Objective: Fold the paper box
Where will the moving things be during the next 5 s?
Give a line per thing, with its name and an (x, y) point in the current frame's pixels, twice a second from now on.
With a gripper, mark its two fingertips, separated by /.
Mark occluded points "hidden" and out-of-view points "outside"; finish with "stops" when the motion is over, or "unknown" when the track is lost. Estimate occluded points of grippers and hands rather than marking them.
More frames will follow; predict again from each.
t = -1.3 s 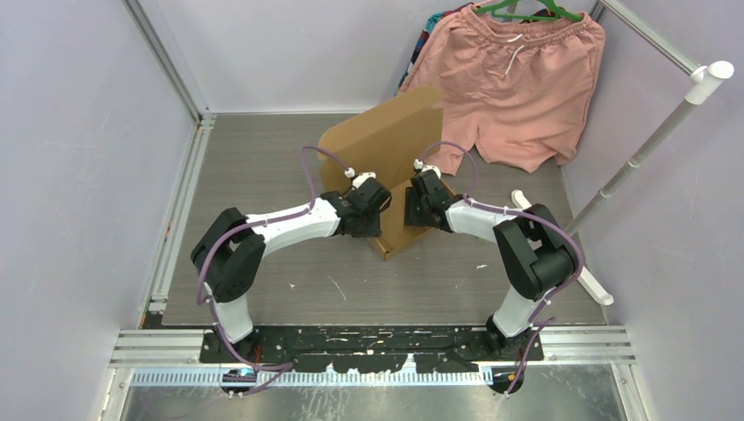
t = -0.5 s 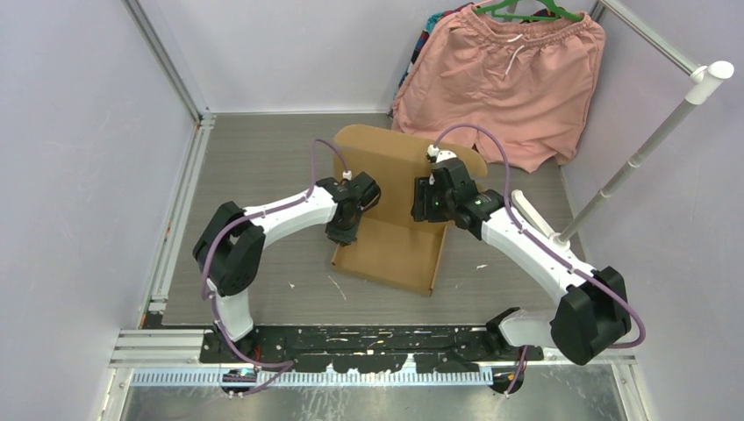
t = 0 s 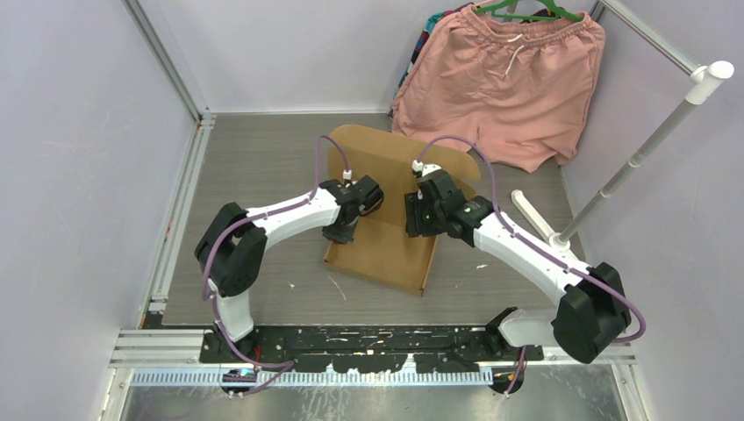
brown cardboard box: (391, 207) (387, 202) (384, 196) (380, 191) (376, 188) (371, 186) (366, 183) (363, 181) (358, 179) stops
robot's left gripper: (331, 238)/(336, 240) (329, 235)/(331, 236) (327, 234)/(329, 235) (319, 232)/(328, 235) (315, 232)/(322, 234) (306, 231)/(319, 233) (306, 223)/(322, 224) (306, 216)/(322, 216) (308, 219)/(311, 219) (297, 221)/(311, 221) (302, 210)/(317, 209)
robot's right gripper: (408, 228)/(423, 225) (396, 241)/(410, 238) (391, 245)/(404, 244) (387, 240)/(400, 239) (384, 236)/(397, 235) (380, 232)/(393, 231) (377, 230)/(390, 229) (375, 229)/(388, 227) stops

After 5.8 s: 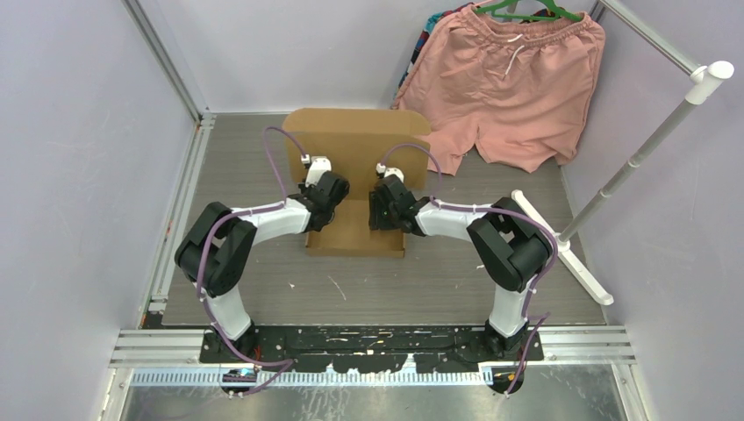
robot's left gripper: (308, 203)/(311, 203) (302, 203)/(315, 202) (299, 199)/(313, 198) (296, 204)/(311, 202) (276, 189)/(295, 185) (273, 176)/(294, 174) (270, 146)/(289, 147) (279, 151)/(296, 154) stops
robot's right gripper: (372, 225)/(384, 224) (372, 228)/(388, 226) (391, 222)/(411, 219) (409, 222)/(426, 219) (419, 184)/(440, 184) (425, 169)/(444, 167) (420, 147)/(435, 141) (415, 144)/(428, 138) (415, 143)/(426, 137) (415, 139)/(426, 134) (413, 135)/(423, 130)

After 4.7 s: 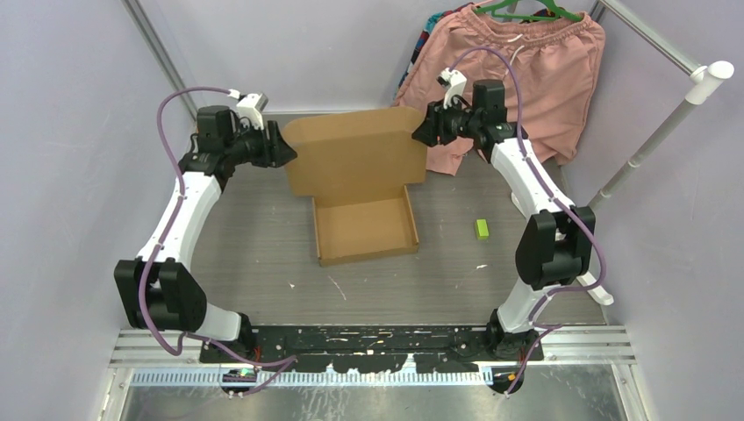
robot's left gripper: (283, 151)/(295, 153) (281, 149)/(293, 151) (279, 148)/(291, 150) (288, 146)/(297, 148) (288, 146)/(297, 147) (288, 148)/(296, 149) (288, 149)/(295, 149) (290, 151)/(297, 151) (298, 152)/(306, 153) stops
robot's right gripper: (414, 135)/(424, 130) (413, 135)/(422, 130) (412, 136)/(420, 131) (412, 135)/(418, 132) (410, 136)/(415, 133) (408, 137)/(412, 134) (403, 140)/(406, 138) (402, 144)/(404, 143) stops

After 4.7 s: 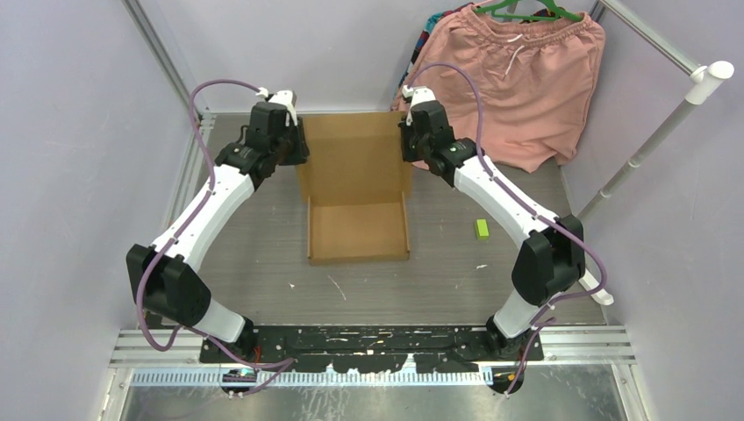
robot's left gripper: (300, 151)/(308, 151) (301, 150)/(309, 149) (304, 147)/(312, 145) (307, 148)/(314, 146) (306, 149)/(313, 146) (308, 157)/(315, 155) (310, 164)/(316, 161) (310, 171)/(316, 168) (310, 185)/(317, 182) (312, 195)/(319, 192) (262, 175)/(276, 167)
robot's right gripper: (403, 146)/(405, 146) (404, 146)/(405, 146) (408, 144)/(409, 145) (411, 143)/(412, 143) (411, 143)/(412, 143) (412, 146)/(413, 146) (412, 148)/(413, 148) (413, 153)/(415, 153) (414, 159)/(416, 160) (415, 165)/(416, 165) (409, 155)/(427, 157)

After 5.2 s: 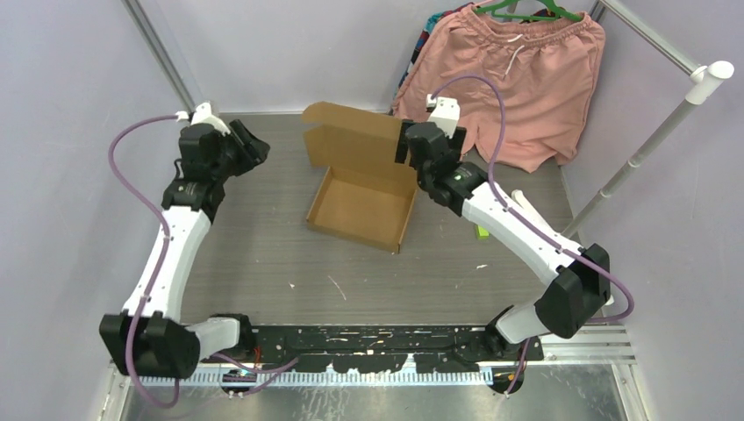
robot's left gripper: (252, 154)/(268, 146) (283, 147)/(299, 145) (282, 119)/(295, 119) (289, 119)/(299, 120) (302, 124)/(310, 127) (310, 118)/(315, 121) (317, 124)/(321, 126) (315, 127)/(318, 128) (313, 127)/(316, 129) stops
robot's right gripper: (409, 144)/(444, 149) (418, 157)/(451, 157) (429, 149)/(444, 148) (426, 150)/(435, 149) (423, 147)/(431, 146) (421, 148)/(429, 147) (421, 146)/(427, 145) (419, 145)/(427, 144) (418, 145)/(430, 144) (420, 145)/(431, 144) (423, 143)/(433, 142)

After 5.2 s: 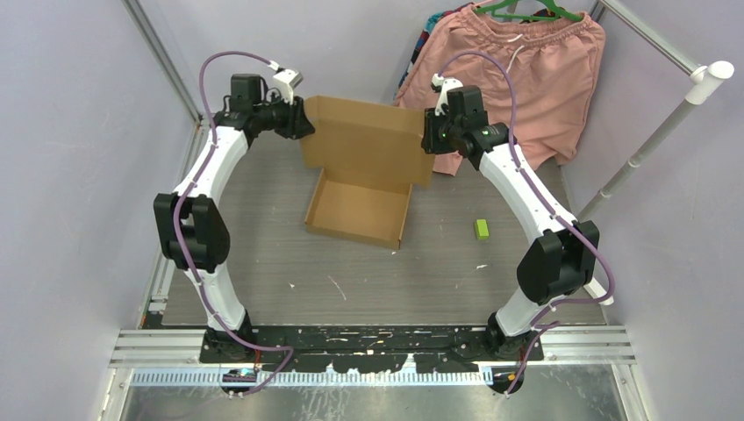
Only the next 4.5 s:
brown cardboard box: (364, 171) (364, 171) (364, 170) (364, 170) (364, 174) (368, 177) (370, 179) (370, 180) (369, 186) (369, 188)
robot's left gripper: (308, 126)/(314, 129) (308, 124)/(313, 126) (312, 125)/(314, 126) (312, 125)/(315, 126) (309, 135)/(312, 136) (317, 144)/(320, 145) (319, 150)/(322, 150) (320, 153)/(323, 153) (316, 165)/(319, 165) (319, 170)/(321, 169)
robot's right gripper: (424, 144)/(432, 142) (426, 144)/(432, 143) (426, 144)/(427, 144) (424, 144)/(425, 144) (422, 145)/(422, 145) (422, 144)/(423, 144) (421, 147)/(422, 147) (420, 149)/(421, 149) (418, 156)/(419, 156) (418, 158)/(419, 158)

